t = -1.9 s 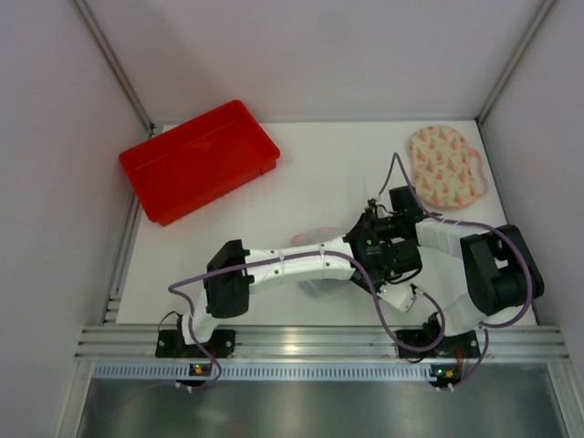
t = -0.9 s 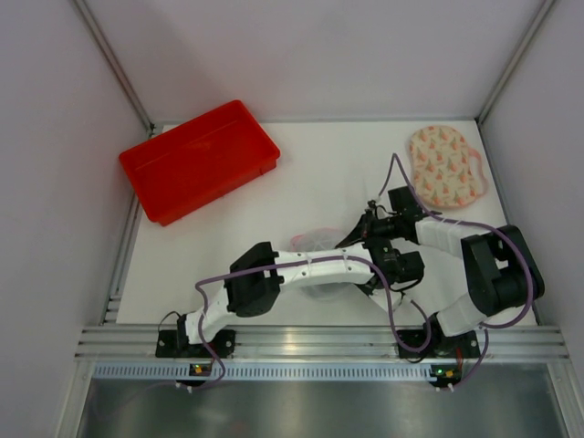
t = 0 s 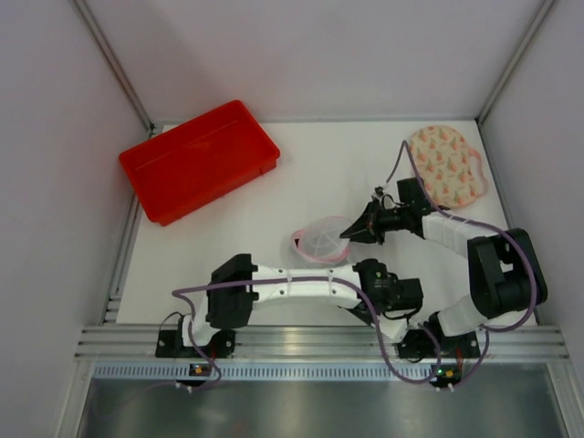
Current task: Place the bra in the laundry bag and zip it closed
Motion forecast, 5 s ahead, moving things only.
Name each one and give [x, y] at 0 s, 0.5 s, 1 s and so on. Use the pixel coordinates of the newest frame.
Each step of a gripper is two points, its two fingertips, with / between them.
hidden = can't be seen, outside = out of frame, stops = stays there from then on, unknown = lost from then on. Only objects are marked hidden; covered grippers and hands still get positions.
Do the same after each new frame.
white mesh laundry bag with pink zipper: [319, 249] [349, 223] [348, 219] [342, 224] [336, 226] [338, 227] [339, 227] [341, 225] [341, 220] [336, 222] [333, 229]
dark bra: [314, 250] hidden hidden hidden hidden hidden hidden [336, 229] stops
robot's left gripper: [347, 288]/[342, 296] [277, 205]/[291, 215] [321, 236]/[330, 241] [338, 234]/[346, 235] [327, 219]/[340, 218] [333, 216]/[346, 211] [319, 215]/[334, 205] [314, 222]/[329, 210] [325, 215]/[337, 201] [344, 205]/[344, 205] [332, 212]/[332, 212]
robot's right gripper: [342, 236]/[342, 237] [368, 205]/[369, 206] [351, 214]/[351, 215] [351, 220]/[351, 221] [352, 223]/[352, 224] [352, 219]/[352, 220] [350, 214]/[350, 215] [351, 210]/[351, 211] [349, 211]/[349, 212] [347, 209]/[349, 218] [363, 198]/[373, 198]

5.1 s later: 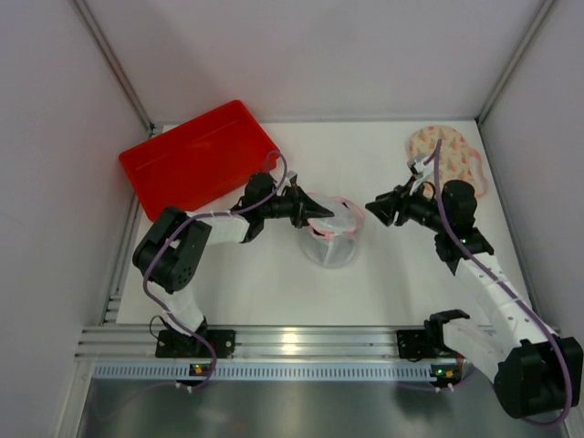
white mesh laundry bag with pink zipper: [332, 231] [332, 232] [332, 233] [332, 233] [332, 234] [329, 238] [324, 241] [325, 242] [325, 243] [323, 244] [319, 244]
robot's left gripper: [333, 214]/[333, 214] [335, 216]/[335, 216] [336, 220]/[336, 220] [337, 222]/[337, 222] [334, 217]/[339, 200] [280, 163]/[290, 160] [293, 222]/[300, 231] [310, 241]/[316, 251] [314, 238]/[318, 243] [315, 237]/[315, 237] [304, 226]/[304, 226]
robot's right gripper: [366, 204]/[375, 198] [349, 228]/[353, 214] [339, 243]/[340, 231] [338, 241]/[338, 234] [339, 235]/[339, 234] [336, 238]/[336, 238] [326, 236]/[326, 236] [324, 238]/[325, 238] [323, 239]/[324, 239] [324, 239]/[325, 239] [329, 235]/[329, 235]

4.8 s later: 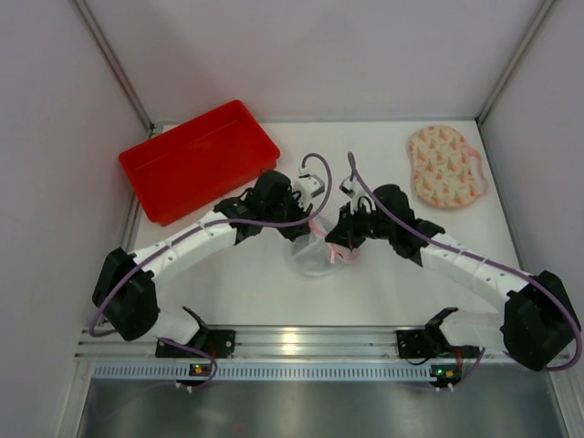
white mesh laundry bag with pink zipper: [322, 245] [316, 243] [322, 245] [320, 248] [319, 253] [319, 260] [316, 244] [319, 248] stops
robot's left gripper: [309, 230]/[309, 230] [306, 227]/[306, 227] [314, 239]/[314, 239] [313, 244]/[313, 244] [314, 245]/[314, 245] [299, 233]/[299, 233] [304, 232]/[304, 232] [305, 236]/[305, 236] stops
robot's right gripper: [327, 237]/[327, 237] [331, 237]/[336, 227] [325, 247]/[329, 229] [319, 245]/[322, 229] [321, 241]/[321, 240] [331, 245]/[332, 242] [331, 255]/[333, 233] [317, 250]/[320, 228] [307, 241]/[308, 234] [310, 247]/[310, 235] [310, 240]/[310, 239]

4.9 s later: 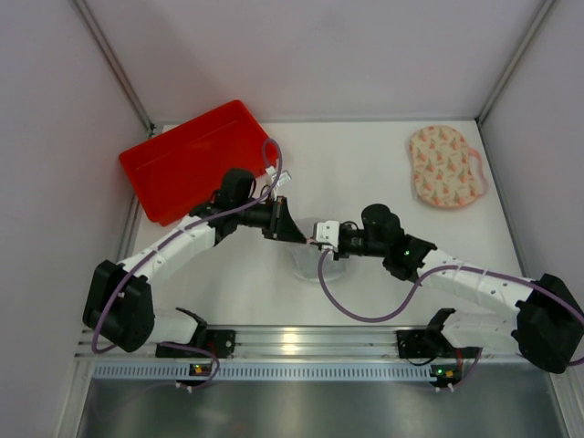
robot's left gripper: [306, 240]/[306, 240] [309, 245]/[309, 245] [311, 248]/[312, 248] [310, 248]/[310, 248] [306, 245]/[306, 245] [297, 240]/[297, 240] [297, 242]/[297, 242] [297, 241]/[297, 241] [282, 233]/[282, 233] [291, 234]/[291, 234] [291, 234]/[291, 234]
robot's right gripper: [310, 240]/[310, 239] [311, 239]/[311, 239] [309, 241]/[309, 241] [311, 242]/[311, 241] [314, 243]/[314, 242] [321, 248]/[322, 242] [314, 247]/[315, 229] [314, 243]/[314, 243] [326, 243]/[327, 239] [309, 242]/[311, 211] [302, 247]/[302, 236]

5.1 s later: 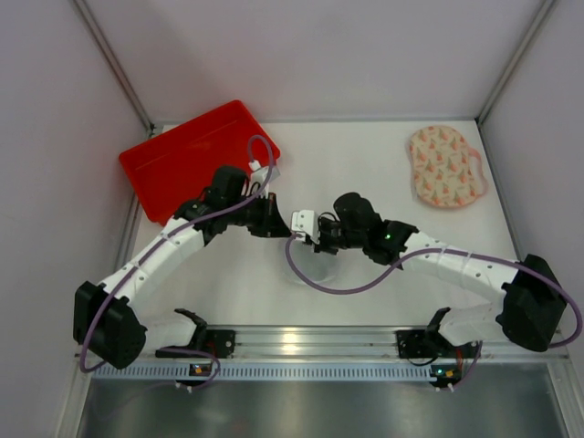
white mesh laundry bag with pink zipper: [309, 251] [305, 251] [302, 241] [303, 241] [303, 238] [300, 236] [297, 236] [297, 237] [292, 232] [289, 231] [288, 236]
robot's left gripper: [291, 233]/[291, 233] [276, 224]/[276, 224] [286, 230]/[286, 230] [287, 231]/[287, 231] [272, 223]/[272, 223] [281, 226]/[281, 226] [287, 228]/[287, 228] [286, 230]/[286, 230] [278, 216]/[278, 216] [282, 217]/[282, 217] [286, 220]/[286, 220]
robot's right gripper: [303, 241]/[303, 240] [317, 240]/[318, 234] [301, 235]/[303, 217] [296, 235]/[296, 234] [313, 235]/[313, 235] [310, 234]/[312, 214] [294, 244]/[296, 227] [296, 230]/[296, 230] [311, 227]/[311, 227] [310, 228]/[313, 206] [296, 235]/[296, 213]

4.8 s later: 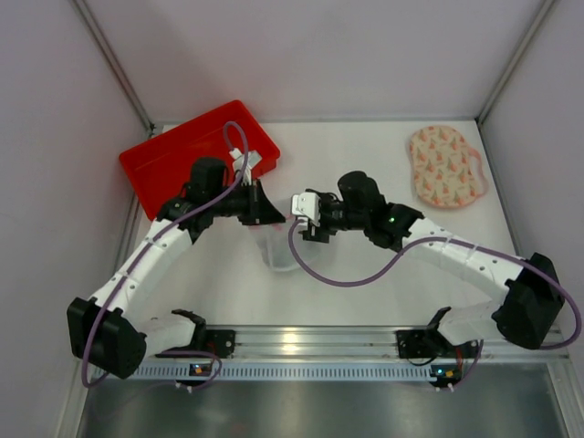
white mesh laundry bag with pink zipper: [287, 235] [290, 238] [292, 241] [296, 243] [302, 245] [308, 246] [319, 227] [361, 167] [380, 144] stops
robot's left gripper: [285, 219]/[285, 219] [287, 221]/[287, 221] [287, 222]/[287, 222] [289, 224]/[289, 224] [283, 222]/[283, 222] [278, 227]/[278, 227] [264, 217]/[280, 215] [259, 197]/[278, 197] [247, 194]/[268, 193] [237, 195]/[261, 195] [227, 206]/[252, 213]
robot's right gripper: [298, 231]/[299, 209] [295, 233]/[295, 212] [294, 238]/[294, 215] [297, 230]/[296, 216] [299, 222]/[299, 222] [304, 224]/[304, 224] [319, 205]/[319, 205] [360, 134]/[361, 133] [363, 137]/[364, 129] [354, 146]/[365, 116] [373, 183]/[400, 158]

